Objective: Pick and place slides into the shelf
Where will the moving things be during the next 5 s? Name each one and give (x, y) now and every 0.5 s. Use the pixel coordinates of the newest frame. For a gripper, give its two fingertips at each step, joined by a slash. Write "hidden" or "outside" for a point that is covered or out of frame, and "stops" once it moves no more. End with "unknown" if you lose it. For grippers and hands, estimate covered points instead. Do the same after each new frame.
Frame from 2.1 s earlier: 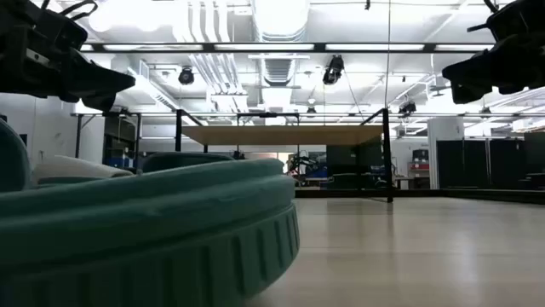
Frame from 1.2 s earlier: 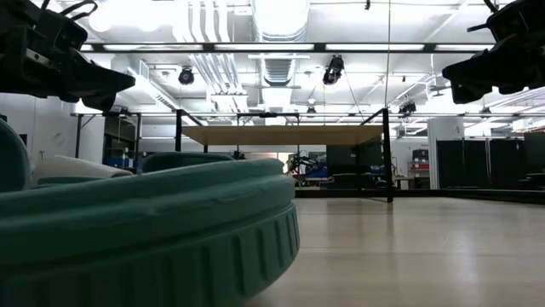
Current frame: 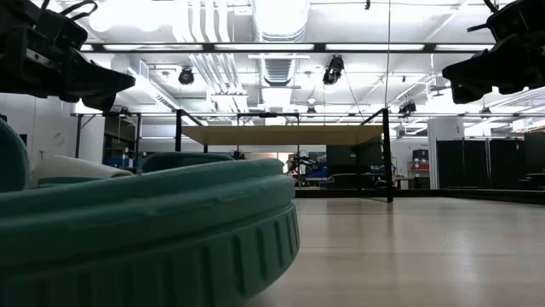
robot's left gripper: (131, 86)/(131, 86) (131, 86)/(131, 86) (131, 86)/(131, 86) (131, 86)/(131, 86) (131, 86)/(131, 86) (131, 86)/(131, 86) (131, 86)/(131, 86) (133, 56)/(133, 56) (144, 37)/(144, 37) (168, 20)/(167, 13) (182, 43)/(182, 38)
robot's right gripper: (443, 75)/(443, 75) (443, 75)/(443, 75) (443, 75)/(443, 75) (443, 75)/(443, 75) (443, 75)/(443, 75) (443, 75)/(443, 75) (443, 75)/(443, 75) (440, 31)/(440, 31) (418, 18)/(416, 21) outside (314, 33)/(316, 34)

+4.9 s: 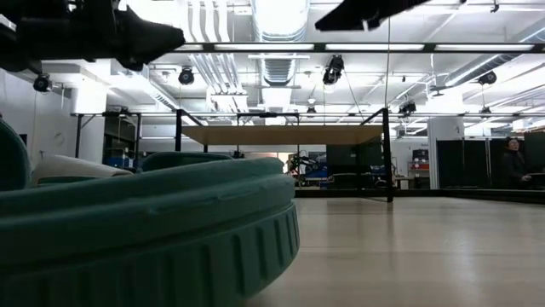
robot's left gripper: (180, 39)/(180, 33) (181, 34)/(183, 23) (188, 52)/(184, 38) (196, 78)/(193, 59) (196, 40)/(185, 20) outside outside outside outside outside outside
robot's right gripper: (315, 29)/(318, 30) (319, 54)/(321, 57) (315, 53)/(316, 60) (303, 46)/(303, 52) (294, 3)/(292, 13) (250, 33)/(248, 43) (231, 67)/(235, 73) (231, 58)/(235, 64) (200, 113)/(207, 109) (190, 127)/(198, 120) (197, 147)/(204, 131)

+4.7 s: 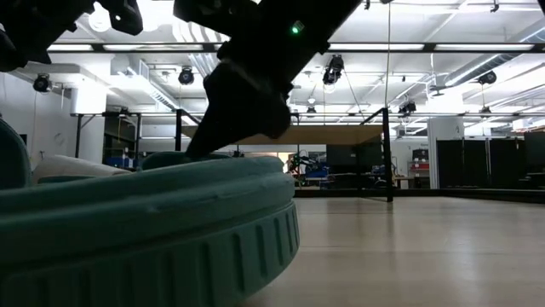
green slide sandal: (146, 195) (146, 195) (156, 194) (170, 188) (176, 157) (184, 114) (198, 61) (209, 18) (213, 13) (218, 6) (230, 0)
robot's right gripper: (194, 148)/(201, 133) (193, 149)/(201, 133) (208, 177)/(214, 156) (210, 168)/(213, 161) (214, 146)/(214, 146) (215, 98)/(215, 97) (221, 50)/(221, 50) (229, 18)/(229, 18) (230, 14)/(230, 14) outside outside

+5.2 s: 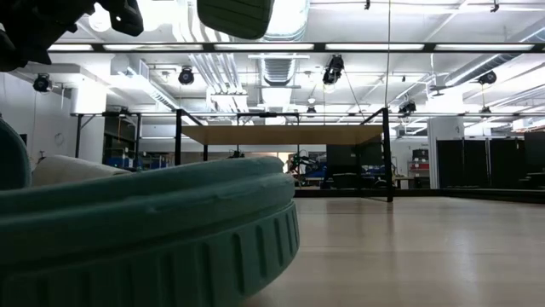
green slide sandal: (238, 0) (251, 0) (268, 3) (281, 10) (299, 13) (308, 22) (314, 46) (318, 64) (322, 76) (325, 88) (331, 91)
robot's right gripper: outside outside outside (285, 9)/(285, 9) (299, 14)/(299, 14) (309, 18)/(309, 18) (315, 47)/(315, 47) (314, 66)/(314, 66) (319, 75)/(319, 75) (323, 84)/(323, 84) (331, 95)/(331, 95)

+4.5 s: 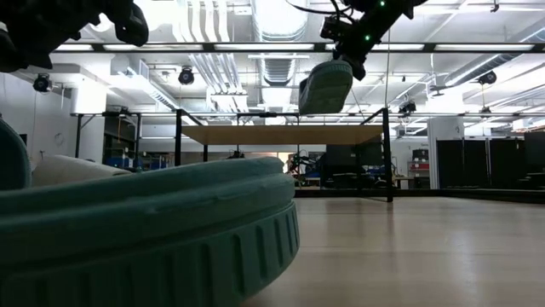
green slide sandal: (325, 88) (331, 91) (336, 95) (340, 98) (340, 106) (340, 113) (343, 112) (345, 112) stops
robot's right gripper: (323, 84)/(323, 84) (331, 95)/(331, 95) (337, 86)/(337, 86) (340, 93)/(340, 93) (337, 96)/(337, 96) (336, 111)/(336, 111) (340, 109)/(340, 109) (343, 111)/(343, 110) (344, 112)/(344, 109) (348, 103)/(348, 99) (341, 82)/(340, 81)

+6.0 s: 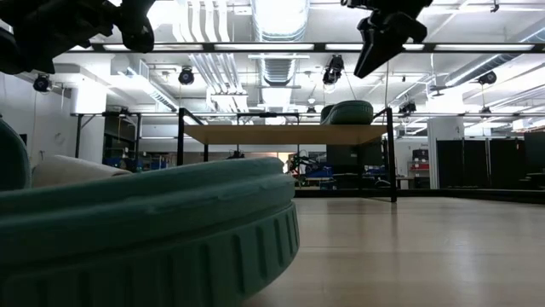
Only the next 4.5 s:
robot's right gripper: (359, 77)/(356, 75) (365, 88)/(361, 83) (364, 92)/(360, 86) (363, 97)/(357, 88) (359, 107)/(353, 95) (359, 109)/(354, 97) (362, 116)/(358, 104) (362, 118)/(360, 111) (361, 107)/(361, 104) (361, 95)/(361, 92)

